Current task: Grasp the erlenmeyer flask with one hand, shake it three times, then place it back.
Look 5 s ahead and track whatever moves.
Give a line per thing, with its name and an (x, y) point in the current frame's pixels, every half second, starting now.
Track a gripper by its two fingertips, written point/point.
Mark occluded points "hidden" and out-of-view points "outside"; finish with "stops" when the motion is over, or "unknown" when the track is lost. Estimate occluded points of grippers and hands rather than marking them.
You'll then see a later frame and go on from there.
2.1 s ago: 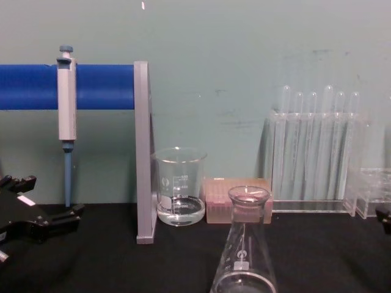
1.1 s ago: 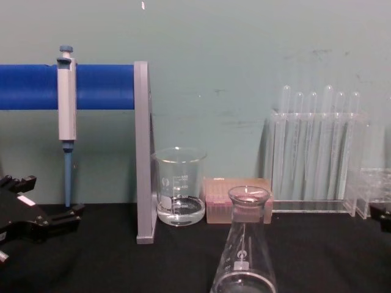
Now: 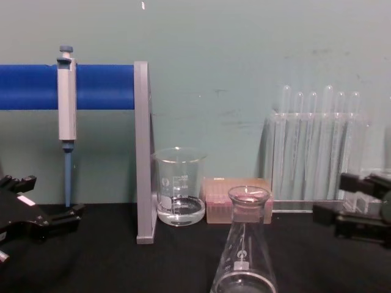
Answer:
glass erlenmeyer flask: (245, 261) (245, 261) (245, 261) (245, 261) (245, 261) (245, 261) (245, 261) (245, 261) (246, 261) (269, 193) (299, 168)
right gripper: (316, 214)/(343, 182) (276, 226)/(301, 196) (246, 235)/(269, 207) (232, 233)/(254, 206) (229, 233)/(253, 207) (229, 232)/(253, 206) (230, 228)/(249, 208) (234, 224)/(247, 211) (235, 223)/(247, 211) (261, 155)/(278, 150) (291, 130)/(312, 125)

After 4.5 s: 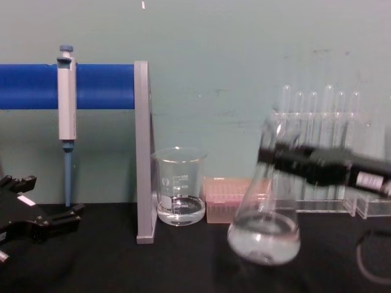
glass erlenmeyer flask: (269, 193) (299, 168) (329, 143) (300, 145) (222, 159) (213, 157) (294, 138) (350, 134) (310, 142) (226, 155) (239, 149)
right gripper: (261, 155)/(278, 150) (291, 130)/(312, 125) (320, 104)/(346, 100) (290, 106)/(315, 100) (210, 116)/(232, 108) (201, 113)/(222, 106) (284, 98)/(305, 94) (341, 95)/(365, 92) (304, 103)/(327, 99) (217, 111)/(239, 105) (230, 105)/(252, 100)

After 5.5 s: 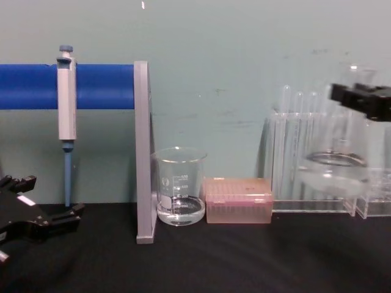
glass erlenmeyer flask: (340, 132) (325, 140) (259, 160) (240, 173) (242, 184) (254, 214) (261, 235) (259, 249) (258, 257) (258, 260) (258, 261)
right gripper: (334, 92)/(356, 91) (319, 99)/(341, 97) (251, 117)/(271, 112) (231, 128)/(251, 122) (232, 141)/(250, 134) (241, 173)/(257, 164) (249, 196)/(264, 184) (248, 210)/(262, 197) (246, 219)/(260, 206) (246, 222)/(260, 209) (246, 222)/(260, 209)

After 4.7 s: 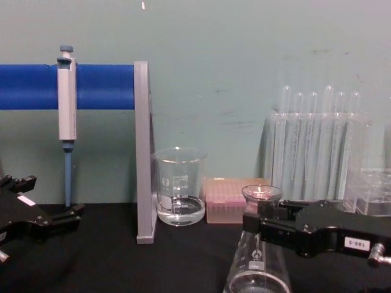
right gripper: (246, 222)/(260, 209) (246, 222)/(260, 209) (246, 222)/(260, 209) (245, 225)/(262, 209) (243, 232)/(269, 209) (251, 236)/(276, 211) (258, 239)/(284, 213) (284, 226)/(312, 202) (322, 202)/(353, 183) (330, 139)/(371, 128) (333, 180)/(378, 168)

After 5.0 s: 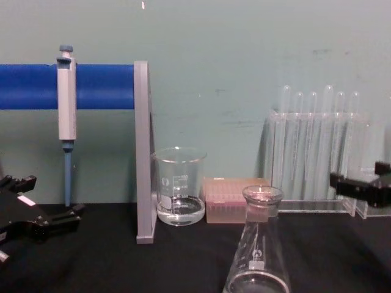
right gripper: (333, 180)/(378, 168) (332, 200)/(376, 189) (331, 208)/(375, 197) stops

